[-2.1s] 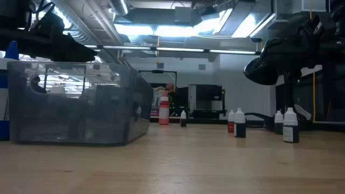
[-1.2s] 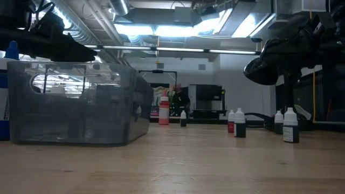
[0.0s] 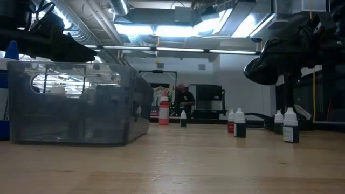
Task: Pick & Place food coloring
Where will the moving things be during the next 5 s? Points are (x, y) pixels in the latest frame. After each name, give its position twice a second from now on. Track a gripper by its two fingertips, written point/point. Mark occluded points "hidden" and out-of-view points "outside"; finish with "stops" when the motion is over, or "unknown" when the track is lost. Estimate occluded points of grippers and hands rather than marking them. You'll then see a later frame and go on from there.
robot's right gripper: (267, 50)/(264, 58) (267, 50)/(264, 58) (267, 50)/(264, 58) (267, 50)/(264, 58) (267, 50)/(264, 58) (267, 50)/(264, 58) (267, 50)/(264, 58) (264, 50)/(263, 58) (265, 43)/(264, 51) (264, 15)/(263, 23) (254, 15)/(255, 23)

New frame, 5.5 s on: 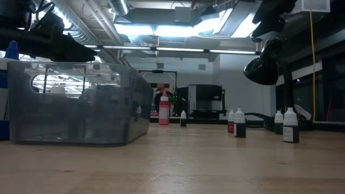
robot's right gripper: (254, 20)/(254, 34) (260, 37)/(253, 48) (269, 62)/(266, 68) (272, 81)/(279, 86) (268, 97)/(280, 100) (271, 109)/(285, 111) (281, 118)/(295, 119) (286, 120)/(301, 125) (287, 123)/(297, 125) (284, 119)/(292, 120) (284, 124)/(290, 123)

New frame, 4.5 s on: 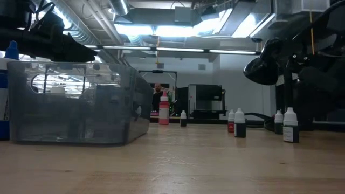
dark food coloring bottle with white cap: (279, 122) (279, 122) (279, 122) (279, 122) (278, 122) (278, 122) (278, 122) (276, 123) (279, 118) (264, 73) (234, 10)
robot's right gripper: (284, 119)/(292, 120) (284, 124)/(290, 123) (280, 132)/(287, 129) (280, 132)/(286, 129) (282, 135)/(286, 131) (280, 135)/(285, 131) (279, 135)/(283, 131) (281, 134)/(282, 134) (280, 122)/(281, 121) (263, 76)/(263, 76) (232, 14)/(232, 16)

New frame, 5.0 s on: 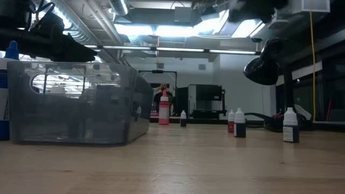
dark food coloring bottle with white cap: (234, 10) hidden hidden (125, 1) (124, 2) (124, 4) (125, 9) (123, 13) (122, 17) stops
robot's left gripper: (96, 58)/(97, 54) (96, 58)/(97, 54) (96, 58)/(97, 53) (97, 54)/(96, 45) (94, 16)/(90, 3) outside outside outside (130, 8)/outside (131, 23)/(125, 13) (128, 19)/(124, 12)
robot's right gripper: (232, 14)/(232, 16) outside outside (125, 1)/(128, 5) (125, 2)/(128, 5) (125, 4)/(127, 8) (126, 9)/(128, 13) (126, 13)/(129, 17) (124, 23)/(126, 26) stops

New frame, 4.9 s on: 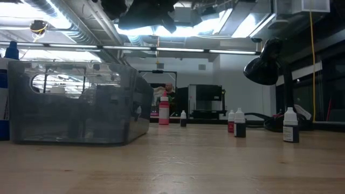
dark food coloring bottle with white cap: (122, 18) (122, 18) (123, 21) (125, 23) (130, 34) (135, 44) (134, 59) (129, 81) (124, 107) (118, 116) (116, 120)
robot's left gripper: (129, 20)/(125, 12) (127, 22)/(125, 17) (128, 23)/(127, 20) (128, 25)/(126, 22) (135, 37)/(134, 35) (145, 39)/(144, 37) (137, 58)/(136, 56) (132, 78)/(130, 76) (130, 107)/(129, 107) (136, 116)/(134, 116) (137, 116)/(134, 116)
robot's right gripper: (124, 23)/(126, 26) (124, 22)/(126, 26) (125, 23)/(127, 26) (130, 28)/(141, 39) (148, 30)/(162, 41) (152, 29)/(166, 41) (156, 30)/(170, 42) stops

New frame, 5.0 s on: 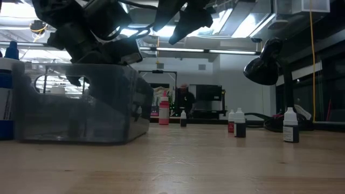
robot's left gripper: (137, 116)/(134, 116) (139, 86)/(134, 80) (128, 52)/(124, 42) (132, 33)/(129, 21) (133, 27)/(130, 16) (134, 26)/(131, 14) (134, 26)/(131, 14) (134, 27)/(132, 16) (135, 28)/(133, 17) (136, 28)/(135, 17) (139, 22)/(138, 12)
robot's right gripper: (155, 28)/(171, 41) (155, 28)/(171, 41) (190, 8)/(202, 23) (253, 24)/(251, 35) (285, 53)/(272, 62) (293, 77)/(271, 84) (301, 93)/(269, 96) (302, 95)/(268, 99) (320, 105)/(284, 108) (320, 103)/(284, 107) (309, 111)/(276, 114)

